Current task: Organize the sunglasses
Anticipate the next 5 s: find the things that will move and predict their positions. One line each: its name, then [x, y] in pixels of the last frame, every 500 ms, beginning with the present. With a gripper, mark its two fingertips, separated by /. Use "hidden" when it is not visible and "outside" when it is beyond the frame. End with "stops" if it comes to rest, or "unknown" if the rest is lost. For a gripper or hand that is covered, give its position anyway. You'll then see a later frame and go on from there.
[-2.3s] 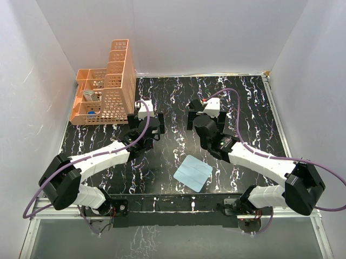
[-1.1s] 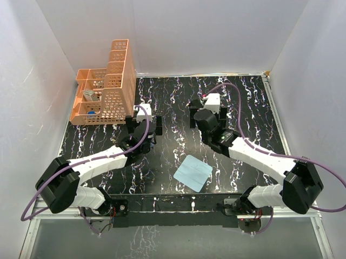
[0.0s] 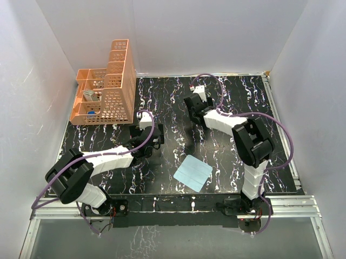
black glasses case: [199, 112] [199, 112] [199, 112] [201, 112] [204, 112] [206, 112] [210, 111] stops
robot's left gripper: [140, 133]/[159, 132] [141, 133]/[160, 132] [141, 133]/[160, 132] [141, 133]/[160, 132] [141, 133]/[160, 132] [142, 133]/[160, 133] [142, 133]/[161, 133] [142, 133]/[161, 133] [142, 134]/[160, 134] [147, 134]/[165, 135] [150, 134]/[168, 135]
robot's right gripper: [198, 114]/[210, 113] [198, 115]/[210, 113] [200, 115]/[207, 114] [204, 112]/[210, 112] [211, 110]/[218, 110] [218, 110]/[224, 111] [220, 113]/[226, 114] [220, 112]/[227, 113] [222, 102]/[230, 104] [215, 120]/[224, 123] [216, 125]/[223, 127]

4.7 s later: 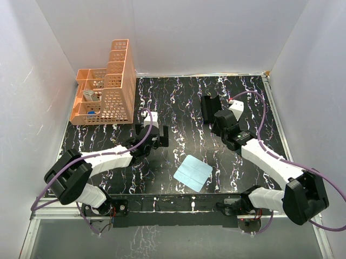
robot's left gripper: [148, 134]/[167, 136] [150, 134]/[168, 136] [151, 134]/[169, 136] [164, 140]/[178, 145] [180, 145]/[191, 153] [185, 152]/[193, 159] [188, 156]/[194, 160] [189, 155]/[194, 160] [188, 152]/[194, 156] [190, 154]/[193, 157] [190, 156]/[190, 157]
robot's right gripper: [216, 126]/[224, 128] [215, 126]/[220, 128] [212, 120]/[217, 121] [208, 135]/[214, 136] [210, 152]/[215, 153] [213, 154]/[218, 155] [214, 155]/[219, 156] [214, 156]/[219, 158] stops

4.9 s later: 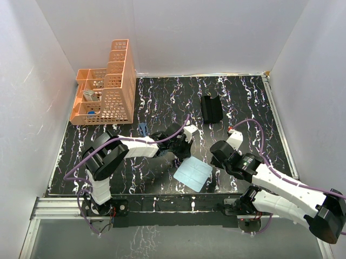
robot's right gripper: [213, 158]/[218, 159] [213, 161]/[218, 162] [212, 165]/[217, 166] [209, 163]/[214, 165] [207, 161]/[212, 163] [208, 161]/[214, 163] [205, 159]/[210, 161] stops

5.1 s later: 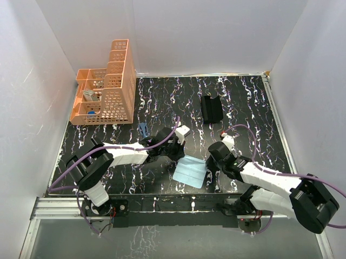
robot's left gripper: [184, 155]/[185, 156] [183, 157]/[184, 157] [182, 158]/[182, 159] [181, 160]/[181, 161] [179, 161]/[180, 162] [179, 164]/[180, 164] [179, 166]/[179, 166] [179, 167]/[180, 167] [179, 169]/[179, 169] stops
robot's right gripper: [207, 161]/[208, 162] [206, 162]/[207, 162] [202, 166]/[203, 166] [202, 166]/[203, 167] [202, 168]/[203, 168] [200, 170]/[201, 170] [200, 172]/[201, 172] [201, 173]/[202, 173] [200, 175]/[201, 175] stops

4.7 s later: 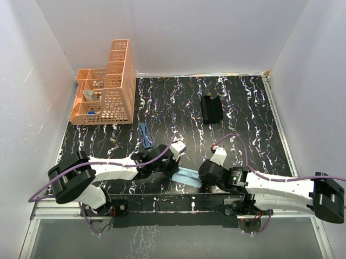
robot's right gripper: [200, 176]/[201, 176] [201, 177]/[202, 177] [201, 177]/[202, 178] [201, 179]/[202, 179] [199, 181]/[201, 181] [196, 181]/[199, 181] [195, 181]/[196, 181] [200, 182]/[201, 182] [198, 180]/[199, 180] stops

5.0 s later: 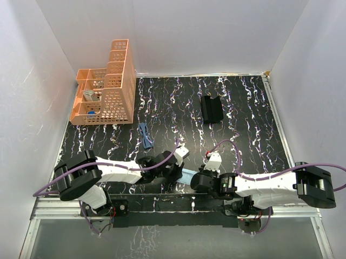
robot's left gripper: [181, 175]/[182, 176] [177, 179]/[178, 180] [174, 181]/[175, 182] [168, 182]/[169, 183] [170, 176]/[173, 177] [177, 173]/[178, 174] [178, 172]/[180, 173] [176, 172]/[177, 172] [174, 172]/[177, 173] [176, 161]/[185, 167] [171, 147]/[181, 151]
robot's right gripper: [197, 178]/[198, 179] [197, 179]/[198, 179] [196, 178]/[197, 179] [196, 178]/[197, 179] [197, 179]/[198, 179] [196, 179]/[197, 179] [196, 179]/[197, 179] [198, 178]/[199, 178] [196, 176]/[197, 176] [198, 158]/[199, 158] [213, 133]/[215, 134]

